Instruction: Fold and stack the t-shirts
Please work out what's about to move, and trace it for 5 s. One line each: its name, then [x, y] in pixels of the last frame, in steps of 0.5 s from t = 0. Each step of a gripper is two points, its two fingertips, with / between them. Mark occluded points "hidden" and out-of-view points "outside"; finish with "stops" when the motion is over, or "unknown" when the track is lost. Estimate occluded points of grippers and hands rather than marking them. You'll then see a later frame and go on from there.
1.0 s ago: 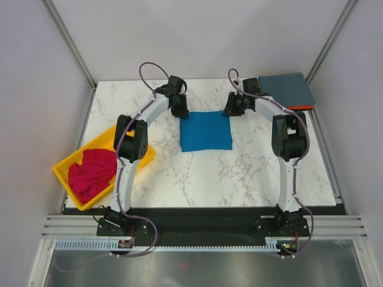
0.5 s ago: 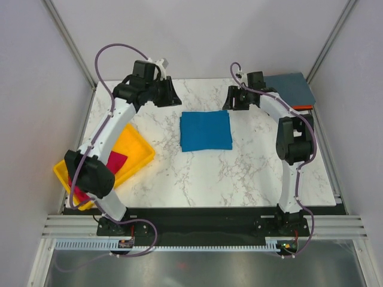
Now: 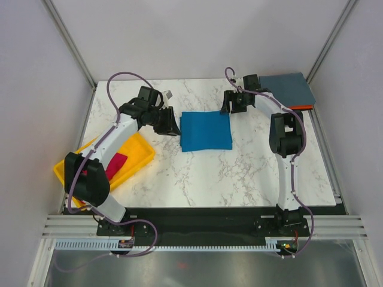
folded blue t-shirt: [206, 131] [206, 131] [206, 131] [211, 128] [233, 120] [257, 110] [271, 101] [280, 96] [285, 92] [290, 86] [292, 86]
robot's right gripper: [221, 113]/[231, 113] [221, 115]/[230, 113] [221, 117]/[228, 115] [230, 117]/[230, 117] [254, 99]/[254, 99] [273, 91]/[273, 91] [286, 74]/[286, 74] [295, 71]/[295, 71] [296, 66]/[296, 66] [305, 56]/[306, 56] [294, 66]/[309, 59]

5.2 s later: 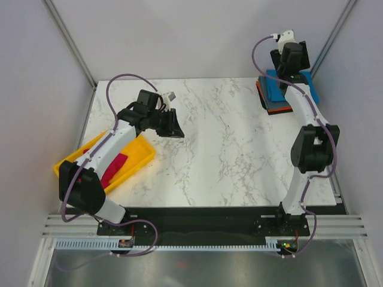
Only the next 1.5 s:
robot's left gripper: [181, 136]/[184, 136] [169, 120]/[177, 122] [160, 132]/[176, 136] [159, 133]/[174, 138]
robot's right gripper: [285, 63]/[304, 58] [242, 100]/[261, 100] [241, 123]/[257, 126] [242, 123]/[259, 126]

